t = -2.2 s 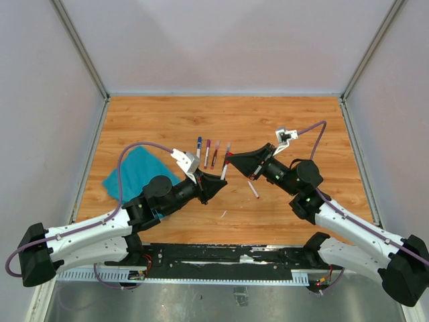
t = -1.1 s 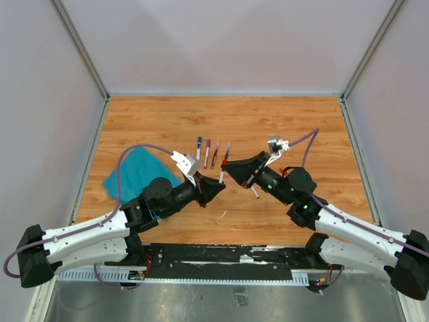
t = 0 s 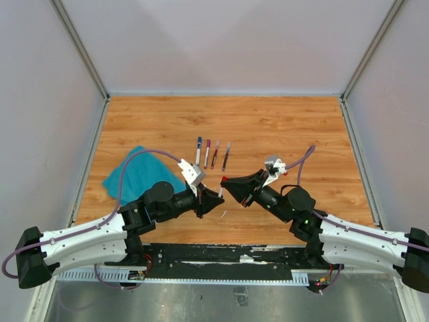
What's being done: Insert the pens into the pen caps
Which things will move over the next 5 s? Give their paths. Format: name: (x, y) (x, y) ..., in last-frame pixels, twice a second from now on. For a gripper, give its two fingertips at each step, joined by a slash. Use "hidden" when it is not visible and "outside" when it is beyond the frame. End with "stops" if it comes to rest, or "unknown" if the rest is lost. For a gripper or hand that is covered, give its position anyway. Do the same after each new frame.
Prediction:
white pen: (221, 191) (222, 192) (216, 172) (214, 170) (214, 171) (220, 171) (226, 170) (231, 170) hidden hidden hidden
red pen cap: (223, 180) (225, 182) (216, 163) (213, 161) (213, 162) (220, 161) (227, 161) (233, 161) hidden hidden hidden
robot's left gripper: (223, 195)/(224, 196) (223, 196)/(224, 197) (221, 178)/(222, 179) (219, 176)/(219, 177) (219, 178)/(220, 179) (224, 185)/(225, 186) (224, 176)/(225, 177) (230, 177)/(231, 177) (231, 175)/(232, 176) (231, 168)/(233, 168) (234, 166)/(236, 166)
robot's right gripper: (221, 185)/(222, 183) (222, 186)/(223, 184) (225, 202)/(233, 189) (240, 188)/(252, 177) (252, 182)/(263, 176) (256, 184)/(268, 174) (257, 184)/(270, 176) (258, 187)/(273, 183) (260, 190)/(275, 187) (262, 192)/(278, 188) (263, 194)/(279, 190)

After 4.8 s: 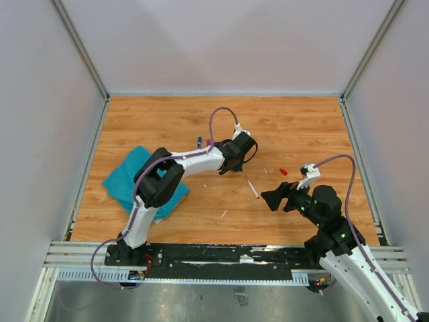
white pen: (253, 189) (253, 189) (253, 189) (253, 189) (253, 189) (253, 189) (253, 189) (253, 189) (252, 185) (237, 179) (233, 176)
robot's left gripper: (234, 166)/(235, 166) (233, 165)/(237, 166) (230, 166)/(235, 167) (217, 165)/(222, 166) (209, 172)/(214, 173) (205, 172)/(211, 173) (204, 173)/(211, 174) (203, 174)/(211, 176) (208, 175)/(217, 177) (223, 182)/(232, 186) (226, 183)/(234, 187)
robot's right gripper: (263, 193)/(279, 189) (264, 194)/(280, 190) (267, 190)/(284, 188) (259, 189)/(271, 186) (251, 187)/(262, 184) (248, 188)/(257, 184) (248, 189)/(254, 186) (251, 187)/(252, 186) (249, 179)/(250, 179) (236, 175)/(237, 175) (232, 172)/(233, 172)

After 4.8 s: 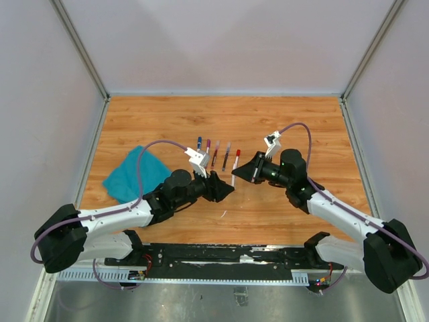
white pen: (233, 176) (233, 175) (232, 176) (227, 176) (224, 175) (225, 176) (225, 175) (224, 175) (222, 175) stops
robot's left gripper: (225, 183)/(234, 187) (228, 182)/(235, 185) (234, 183)/(236, 183) (228, 182)/(230, 182) (224, 182)/(226, 183) (227, 181)/(228, 182) (226, 181)/(227, 182) (225, 181)/(227, 181) (223, 180)/(225, 181) stops
robot's right gripper: (233, 172)/(234, 172) (231, 175)/(232, 175) (232, 176)/(233, 175) (242, 174)/(255, 171) (261, 171)/(279, 169) (275, 171)/(293, 173) (281, 165)/(297, 177) (279, 164)/(294, 177) (278, 166)/(291, 177) (279, 168)/(290, 177) (281, 169)/(288, 175)

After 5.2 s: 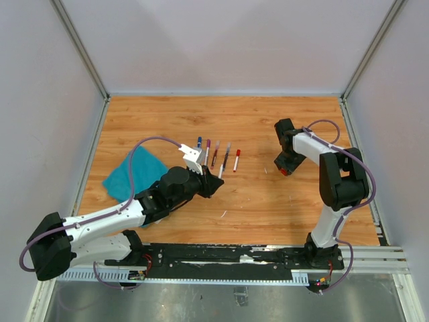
white pen: (220, 174) (208, 166) (198, 163) (189, 161) (185, 160) (184, 161) stops
red pen cap: (284, 172) (279, 162) hidden hidden hidden hidden (235, 201) stops
robot's left gripper: (221, 180)/(223, 180) (209, 172)/(211, 172) (199, 168)/(201, 168) (189, 164)/(191, 164) (187, 164)/(189, 165) (187, 165)/(189, 165) (186, 165)/(188, 165) stops
robot's right gripper: (281, 170)/(287, 174) (275, 159)/(282, 162) (241, 167)/(246, 165) (230, 196)/(233, 190) (233, 205)/(235, 199) (231, 206)/(235, 193) (230, 192)/(243, 185) (233, 192)/(248, 194) (232, 198)/(245, 202) (230, 198)/(240, 201) (231, 199)/(238, 201)

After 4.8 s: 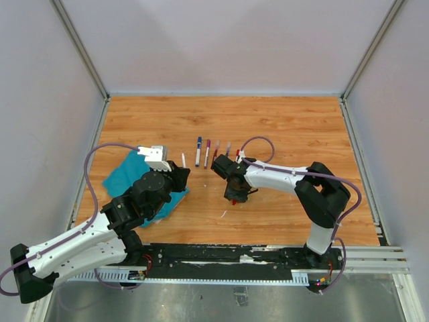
white pen: (184, 163) (184, 164) (184, 164) (185, 164) (188, 165) (190, 165) (202, 168) (221, 175) (229, 178) stops
red pen cap: (235, 201) (235, 201) (236, 198) (240, 193) hidden hidden (254, 158) (251, 156) (244, 154) (237, 159) (235, 161)
robot's left gripper: (187, 168)/(188, 168) (186, 169)/(188, 169) (186, 168)/(188, 168) (188, 170)/(190, 170) (191, 170)/(193, 170) (191, 170)/(193, 170) (201, 171)/(203, 171) (225, 183)/(227, 184) (231, 183)/(232, 184) stops
robot's right gripper: (231, 199)/(238, 201) (232, 199)/(237, 200) (237, 200)/(239, 200) (243, 185)/(245, 185) (252, 167)/(255, 168) (255, 160)/(257, 160) (252, 152)/(254, 152) (254, 154)/(256, 154) (243, 152)/(245, 152) (236, 156)/(237, 156) (235, 158)/(236, 158)

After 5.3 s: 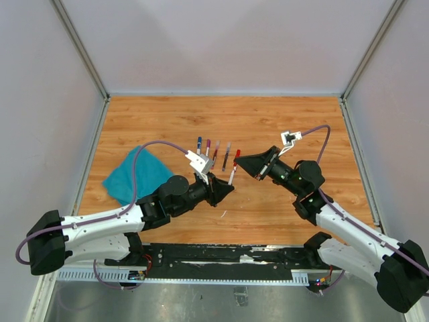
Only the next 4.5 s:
white pen: (231, 179) (231, 179) (231, 179) (231, 179) (231, 178) (231, 178) (229, 179) (227, 182) (225, 186) (223, 187)
red pen cap: (235, 162) (235, 163) (235, 164) (235, 165) (234, 165) (234, 166) (232, 168) (230, 171) (227, 175) (225, 178)
robot's left gripper: (232, 185)/(234, 186) (232, 185)/(233, 186) (232, 185)/(233, 186) (232, 185)/(234, 186) (232, 185)/(234, 186) (232, 185)/(234, 186) (231, 185)/(232, 186) (229, 186)/(230, 187) (226, 190)/(227, 192) (225, 192)/(226, 193)
robot's right gripper: (235, 159)/(236, 158) (236, 159)/(236, 159) (235, 161)/(236, 160) (234, 162)/(235, 161) (234, 162)/(235, 162) (232, 165)/(233, 164) (231, 167)/(232, 166) (228, 170)/(229, 169) (224, 177)/(225, 176) (222, 180)/(223, 179)

